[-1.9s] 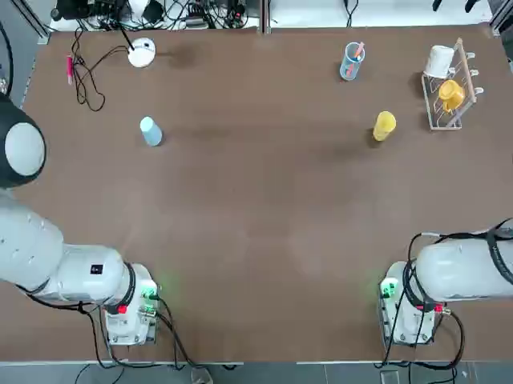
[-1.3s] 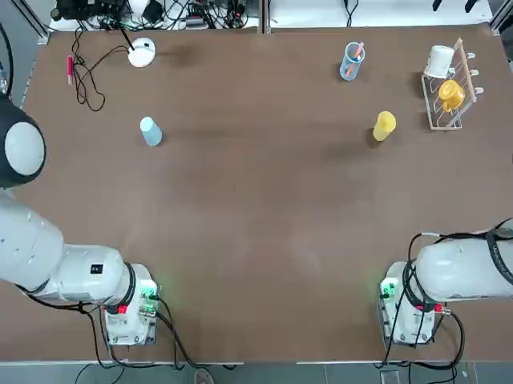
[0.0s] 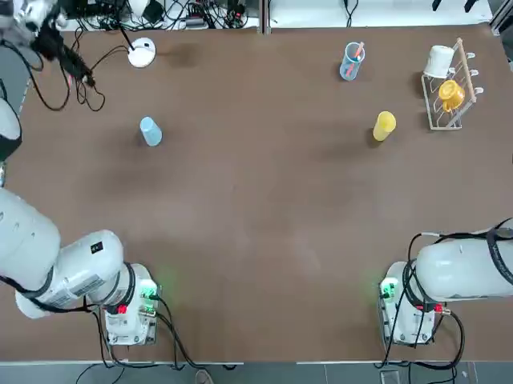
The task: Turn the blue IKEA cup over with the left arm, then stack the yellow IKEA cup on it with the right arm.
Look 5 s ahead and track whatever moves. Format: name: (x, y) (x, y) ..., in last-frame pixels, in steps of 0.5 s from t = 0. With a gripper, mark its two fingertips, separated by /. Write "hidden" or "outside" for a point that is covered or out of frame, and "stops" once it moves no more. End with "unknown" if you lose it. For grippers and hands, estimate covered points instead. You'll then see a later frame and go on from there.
light blue plastic cup: (151, 131) (151, 131) (151, 131) (151, 131) (152, 130) (152, 130) (152, 130) (153, 127) (153, 102) (170, 84) (188, 77)
left gripper: (92, 73)/(92, 86) (113, 93)/(109, 114) (128, 108)/(123, 131) (140, 117)/(134, 142) (148, 117)/(142, 142) (155, 117)/(150, 142) (163, 122)/(157, 146) (164, 123)/(158, 142) (163, 101)/(155, 118) (176, 85)/(168, 100) (191, 78)/(183, 92)
right gripper: (434, 10)/(467, 12) (434, 10)/(467, 11) (432, 10)/(465, 11) (431, 10)/(464, 11) (431, 10)/(464, 11) (431, 10)/(464, 11) (431, 10)/(464, 11) (431, 10)/(464, 11) (431, 10)/(464, 11) (429, 16)/(461, 17) (423, 31)/(454, 31)

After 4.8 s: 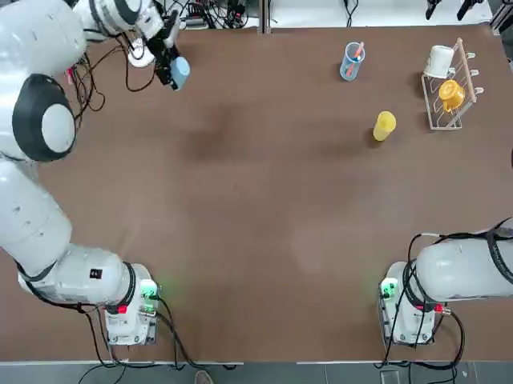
light blue plastic cup: (180, 73) (201, 82) (222, 91) (244, 101) hidden (256, 142) (257, 142) (257, 143) (258, 144) hidden hidden
yellow plastic cup: (384, 126) (384, 126) (384, 126) (384, 126) (384, 126) (384, 126) (384, 126) (384, 126) (384, 126) (382, 117) (375, 103)
left gripper: (184, 75)/(175, 89) (203, 82)/(196, 98) (223, 89)/(217, 106) (243, 96)/(239, 115) (255, 126)/(247, 141) (259, 136)/(250, 151) (261, 136)/(250, 151) (263, 136)/(249, 152) (266, 135)/(248, 152) (267, 132)/(246, 149) (266, 124)/(244, 141)
right gripper: (427, 19)/(459, 20) (418, 47)/(446, 48) (408, 76)/(434, 77) (398, 104)/(421, 105) (389, 111)/(408, 112) (386, 116)/(402, 117) (386, 118)/(400, 120) (387, 121)/(397, 123) (388, 123)/(393, 125) (385, 115)/(390, 116) (378, 101)/(383, 103)

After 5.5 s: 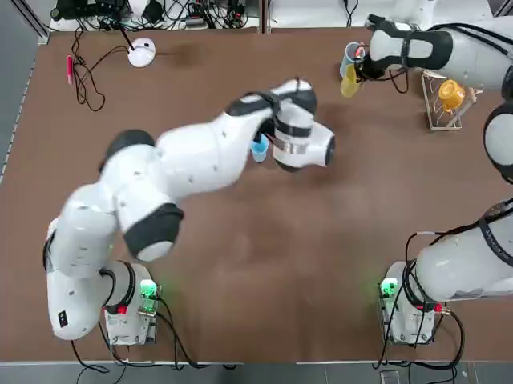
yellow plastic cup: (352, 81) (316, 78) (283, 98) (272, 116) (265, 128) (259, 140) stops
left gripper: (258, 100)/(239, 118) (164, 38)/(154, 56) (132, 50)/(151, 62) (95, 30)/(112, 38) outside outside outside outside outside outside outside
right gripper: (356, 78)/(361, 80) (320, 75)/(325, 77) (288, 96)/(293, 98) (276, 114)/(281, 114) (270, 125)/(275, 126) (264, 136)/(269, 137) (261, 135)/(272, 136) (263, 128)/(277, 130) (309, 75)/(333, 78) (361, 54)/(386, 56) (413, 34)/(439, 34)

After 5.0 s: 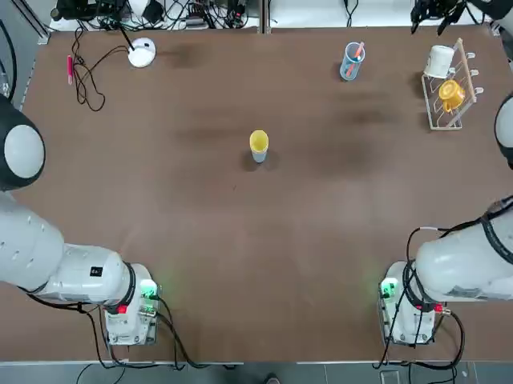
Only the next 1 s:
right gripper: (413, 34)/(439, 34) (411, 14)/(442, 16) (418, 1)/(450, 2)

